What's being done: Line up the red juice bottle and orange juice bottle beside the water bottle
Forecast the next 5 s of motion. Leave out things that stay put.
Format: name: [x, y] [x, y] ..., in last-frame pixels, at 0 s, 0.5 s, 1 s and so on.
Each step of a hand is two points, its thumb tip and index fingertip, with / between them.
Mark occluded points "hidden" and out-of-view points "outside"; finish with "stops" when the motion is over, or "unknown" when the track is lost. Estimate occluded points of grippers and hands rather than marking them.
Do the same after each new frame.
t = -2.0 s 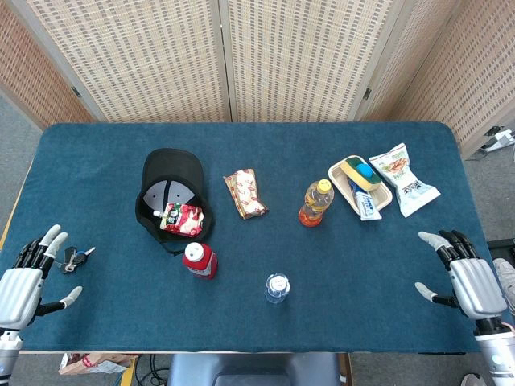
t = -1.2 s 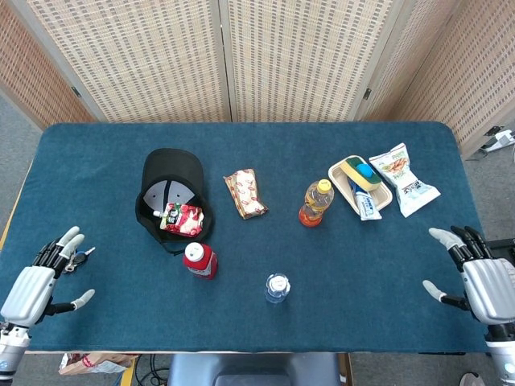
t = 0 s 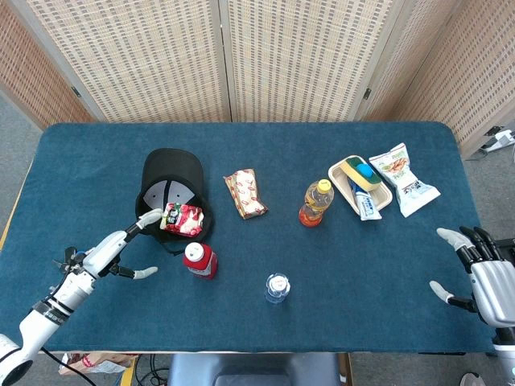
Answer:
red juice bottle: [200, 261] [200, 261] [200, 261] [200, 262] [200, 263] [198, 266] [197, 277] [208, 285] [216, 286] [216, 290] [213, 292]
left robot hand: [156, 269]/[161, 215] [176, 270]/[183, 218] [187, 273]/[197, 224] [196, 275]/[206, 230] [202, 275]/[210, 239] [202, 277]/[210, 247] [201, 289]/[210, 258] [213, 298]/[222, 267] [220, 300]/[231, 269] [219, 304]/[234, 263] [212, 306]/[224, 256]
right robot hand: [430, 282]/[438, 231] [431, 281]/[438, 230] [433, 282]/[440, 231] [433, 283]/[441, 231] [434, 284]/[441, 232] [433, 284]/[440, 232] [431, 283]/[437, 232] [436, 285]/[443, 233] [441, 286]/[450, 235] stops

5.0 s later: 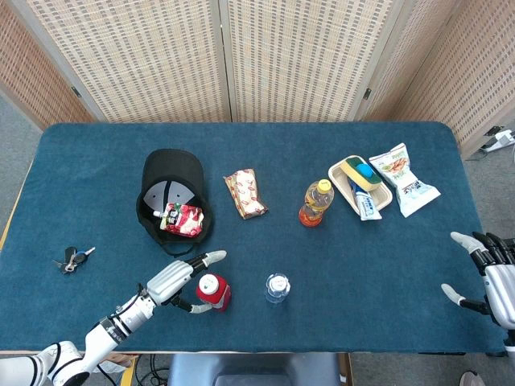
orange juice bottle: [316, 203] [316, 203] [316, 203] [316, 203] [316, 203] [316, 203] [316, 203] [315, 203] [311, 208] [318, 249] [324, 275]
left robot hand: [212, 306]/[224, 256] [196, 302]/[207, 250] [155, 286]/[156, 233] [120, 279]/[114, 227] [105, 277]/[98, 225] [103, 277]/[94, 225] [97, 277]/[86, 224] [93, 276]/[81, 223] [92, 276]/[81, 223] [95, 276]/[84, 223] [96, 276]/[84, 223]
right robot hand: [443, 285]/[451, 234] [439, 283]/[447, 232] [429, 281]/[435, 230] [412, 285]/[422, 228] [388, 273]/[403, 214] [352, 245]/[366, 191] [324, 229]/[335, 179] [309, 216]/[311, 181] [305, 216]/[303, 191] [315, 260]/[306, 234] [323, 288]/[312, 261]

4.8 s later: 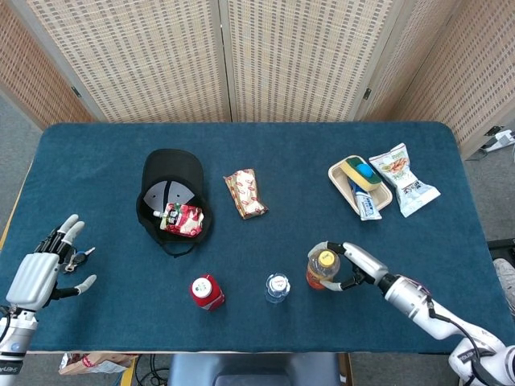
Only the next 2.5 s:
orange juice bottle: [322, 269] [328, 284] [332, 285] stops
right robot hand: [320, 281]/[309, 255] [327, 297]/[315, 269] [334, 302]/[319, 260] [350, 298]/[337, 244] [390, 285]/[388, 229] [420, 282]/[426, 230]

